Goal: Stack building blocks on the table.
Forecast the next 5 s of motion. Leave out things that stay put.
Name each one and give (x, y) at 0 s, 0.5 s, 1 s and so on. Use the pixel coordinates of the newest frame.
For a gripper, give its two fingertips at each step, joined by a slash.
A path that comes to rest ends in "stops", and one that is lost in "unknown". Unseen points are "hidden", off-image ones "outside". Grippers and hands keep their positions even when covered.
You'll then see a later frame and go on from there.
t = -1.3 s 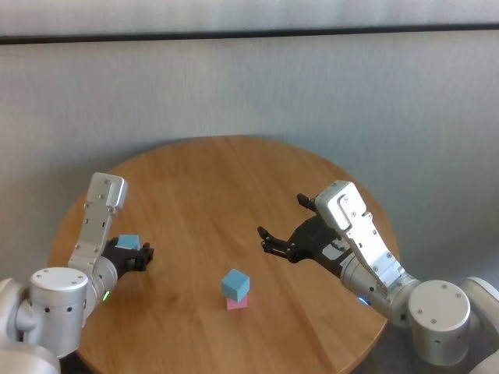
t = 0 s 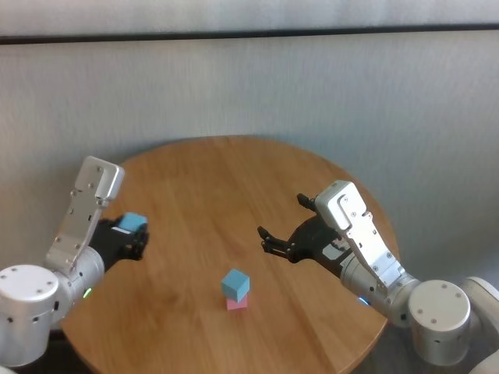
light blue cube: (131, 226) (166, 236) (202, 246) (222, 258) (232, 272) (227, 272) (233, 275) (233, 273) (233, 272) stops
robot's left gripper: (136, 214)/(153, 220) (178, 216)/(194, 226) (206, 230)/(221, 241) (225, 244)/(240, 256) (230, 256)/(244, 268) (229, 259)/(243, 271) (233, 259)/(247, 272) (234, 259)/(248, 272) (235, 257)/(248, 269) (235, 254)/(248, 266) (234, 253)/(247, 266)

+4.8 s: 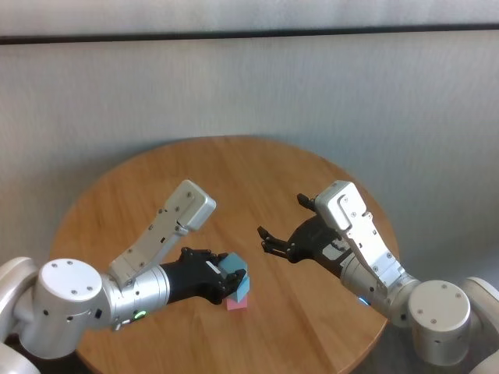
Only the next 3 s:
robot's left gripper: (234, 253)/(247, 266) (233, 251)/(249, 267) (228, 243)/(255, 269) (214, 220)/(251, 245) (170, 212)/(212, 229) (140, 218)/(184, 234) (139, 215)/(183, 232)

